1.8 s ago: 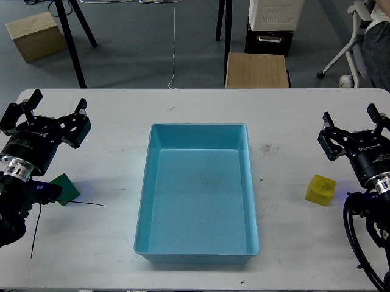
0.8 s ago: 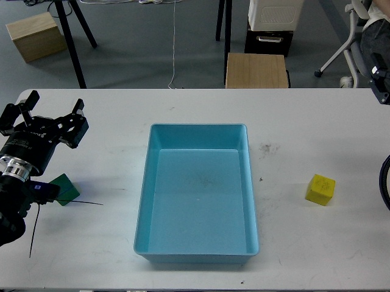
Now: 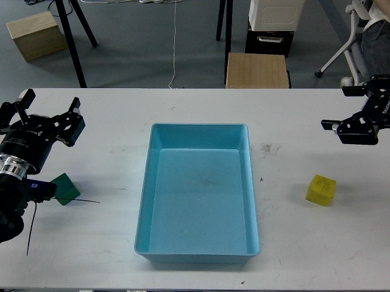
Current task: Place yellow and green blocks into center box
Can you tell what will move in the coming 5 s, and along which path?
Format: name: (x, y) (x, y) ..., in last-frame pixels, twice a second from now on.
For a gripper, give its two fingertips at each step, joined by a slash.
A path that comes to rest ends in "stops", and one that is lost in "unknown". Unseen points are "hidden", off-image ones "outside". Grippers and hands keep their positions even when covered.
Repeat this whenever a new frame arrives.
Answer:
yellow block: (321, 190) (321, 190) (321, 190) (321, 190) (319, 191) (310, 170) (264, 133) (210, 151) (195, 182) (194, 190) (191, 196)
robot's left gripper: (37, 92)/(79, 100) (37, 93)/(79, 101) (38, 93)/(79, 101) (36, 94)/(78, 102) (36, 95)/(77, 102) (33, 95)/(74, 103) (31, 95)/(72, 103) (22, 95)/(65, 103) (29, 98)/(71, 105) (32, 99)/(73, 106) (21, 77)/(66, 91)
robot's right gripper: (320, 109)/(341, 81) (324, 174)/(339, 146) (317, 195)/(330, 168) (311, 203)/(323, 176) (313, 207)/(322, 184) (315, 195)/(316, 194) (282, 94)/(282, 94) (207, 152)/(207, 152) (192, 187)/(191, 183) (193, 208)/(195, 176) (189, 131)/(202, 100)

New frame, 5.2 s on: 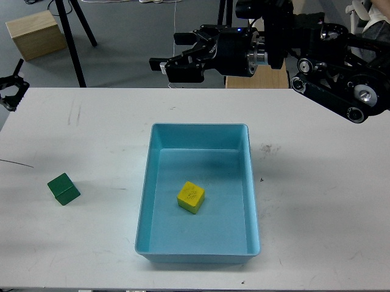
green block: (64, 189) (64, 189) (64, 189) (64, 189) (64, 189) (64, 189) (64, 189) (64, 189) (64, 189) (71, 179) (119, 126)
robot's left gripper: outside/(25, 65) outside outside (31, 2)/(7, 11) (86, 133)/(62, 110) (71, 179)/(52, 153) (57, 186)/(36, 162) (72, 189)/(53, 166) (76, 191)/(60, 171) (68, 189)/(62, 182) (94, 100)/(90, 93)
robot's right gripper: (154, 67)/(176, 43) outside outside outside/(386, 32) outside outside outside outside outside outside outside

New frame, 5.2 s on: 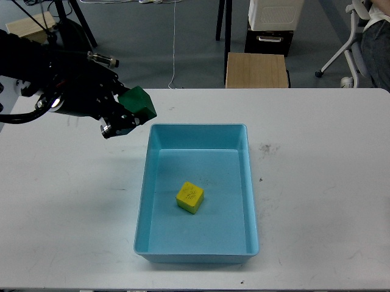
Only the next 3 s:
green block: (137, 106) (186, 154) (194, 183) (191, 187) stops
robot's left gripper: (139, 104)/(136, 97) (213, 152)/(213, 143) (195, 182)/(194, 171) (196, 197)/(194, 170) (212, 182)/(204, 146) (225, 59)/(204, 46) (73, 38)/(106, 67)
robot's right gripper: outside outside outside outside outside outside/(366, 110) outside/(345, 94)

